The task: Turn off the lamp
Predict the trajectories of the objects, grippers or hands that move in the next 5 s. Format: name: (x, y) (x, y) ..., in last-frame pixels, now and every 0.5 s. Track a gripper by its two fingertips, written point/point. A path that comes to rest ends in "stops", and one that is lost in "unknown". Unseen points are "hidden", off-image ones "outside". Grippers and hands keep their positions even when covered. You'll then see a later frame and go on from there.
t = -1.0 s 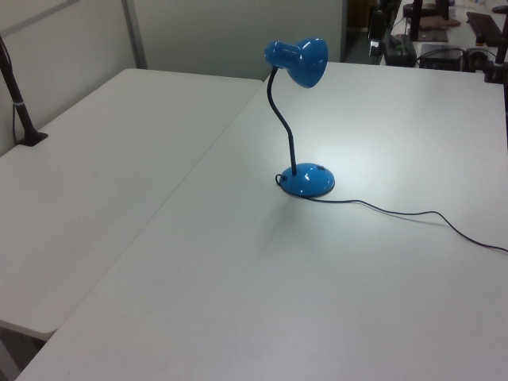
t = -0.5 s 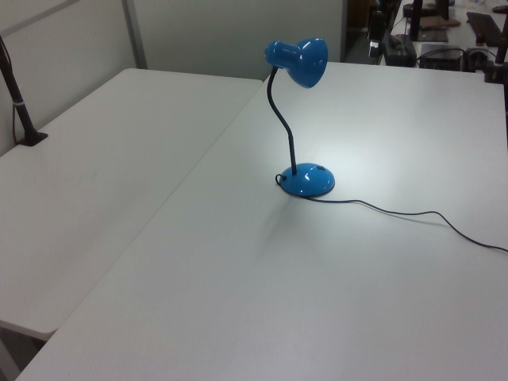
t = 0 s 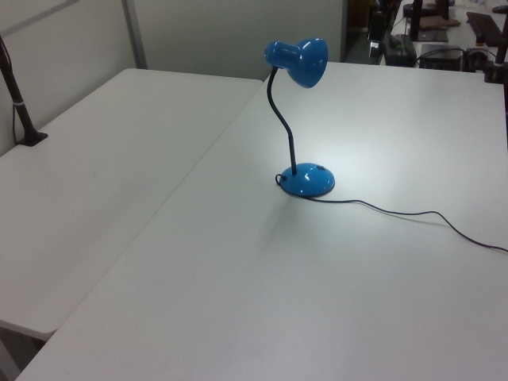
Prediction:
gripper: (384, 43)/(375, 56) (384, 59)/(383, 73) (382, 86)/(382, 100) (356, 126)/(355, 129) (332, 148)/(332, 148) (325, 161)/(325, 161) (325, 167)/(325, 167) (326, 168)/(326, 168) (339, 172)/(339, 172) (381, 133)/(377, 139) (381, 71)/(372, 84)

